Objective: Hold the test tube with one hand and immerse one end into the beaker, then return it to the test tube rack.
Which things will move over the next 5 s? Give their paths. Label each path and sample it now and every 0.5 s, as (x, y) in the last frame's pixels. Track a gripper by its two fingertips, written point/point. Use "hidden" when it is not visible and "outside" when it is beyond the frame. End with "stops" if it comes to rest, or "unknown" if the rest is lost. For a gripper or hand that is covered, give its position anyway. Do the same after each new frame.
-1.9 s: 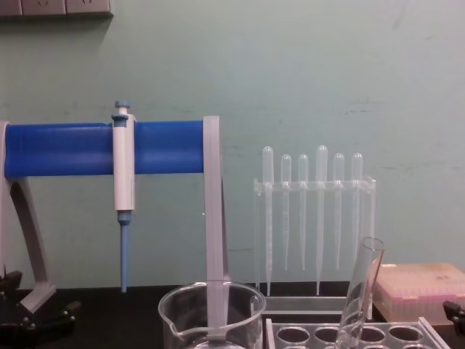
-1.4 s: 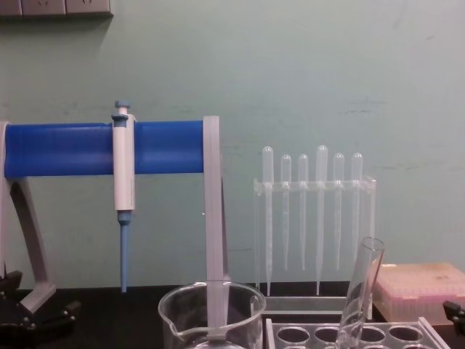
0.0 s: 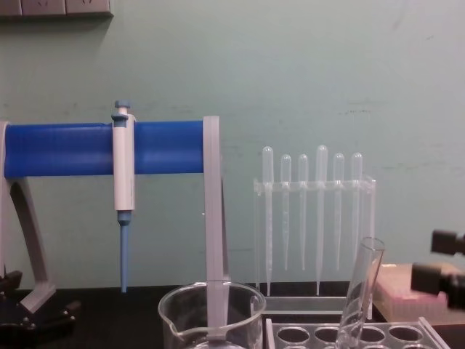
glass test tube with liquid: (350, 332) (350, 332) (350, 332) (350, 332) (351, 330) (353, 325) (359, 308) (357, 256) (354, 213) (348, 202) (347, 200)
robot's right gripper: (415, 283)/(433, 246) (378, 316)/(389, 266) (348, 300)/(364, 259) (342, 298)/(358, 257) (345, 287)/(354, 264) (351, 280)/(355, 270) (359, 252)/(362, 242) (355, 184)/(356, 177) (344, 150)/(344, 146) (335, 141)/(336, 137) (336, 141)/(336, 137)

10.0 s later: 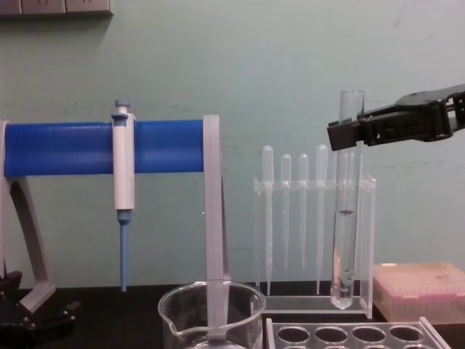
glass test tube with liquid: (347, 200) (347, 200) (347, 200) (345, 194) (300, 166) (243, 154) (222, 199) (219, 236) (216, 270) (215, 292) (215, 302)
robot's right gripper: (336, 141)/(337, 136) (336, 141)/(337, 137) (336, 141)/(337, 137) (336, 141)/(337, 137) (293, 86)/(294, 82) (224, 95)/(226, 91) (209, 142)/(212, 136) (205, 184)/(208, 176) (202, 218)/(205, 210) (199, 242)/(205, 232) (194, 261)/(201, 251)

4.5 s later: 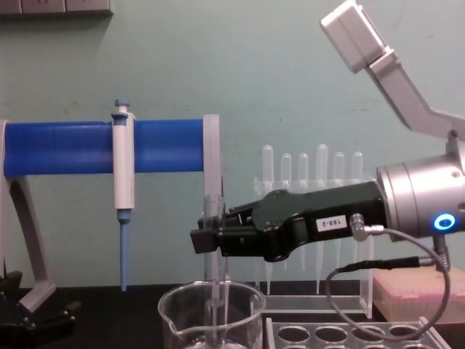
glass test tube with liquid: (215, 292) (215, 302) (214, 311) (214, 317) stops
robot's right gripper: (199, 242)/(205, 232) (194, 261)/(201, 251) (196, 272)/(202, 262) (197, 268)/(204, 258) stops

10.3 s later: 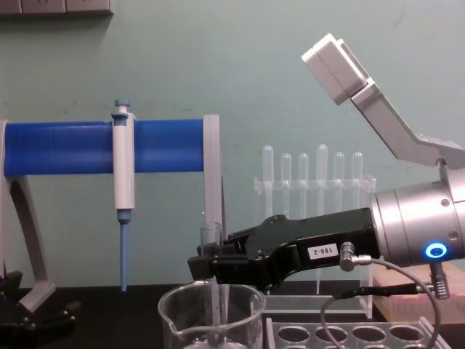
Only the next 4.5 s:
glass test tube with liquid: (214, 317) (214, 317) (214, 317) (215, 309) (218, 251) (240, 190) (283, 178) (330, 226) (344, 244) (346, 256)
robot's right gripper: (197, 269)/(204, 258) (197, 269)/(204, 258) (197, 269)/(204, 258) (197, 269)/(204, 258) (196, 195)/(202, 185) (217, 129)/(223, 120) (272, 119)/(279, 111) (321, 171)/(328, 162) (333, 190)/(341, 181) (331, 198)/(340, 189)

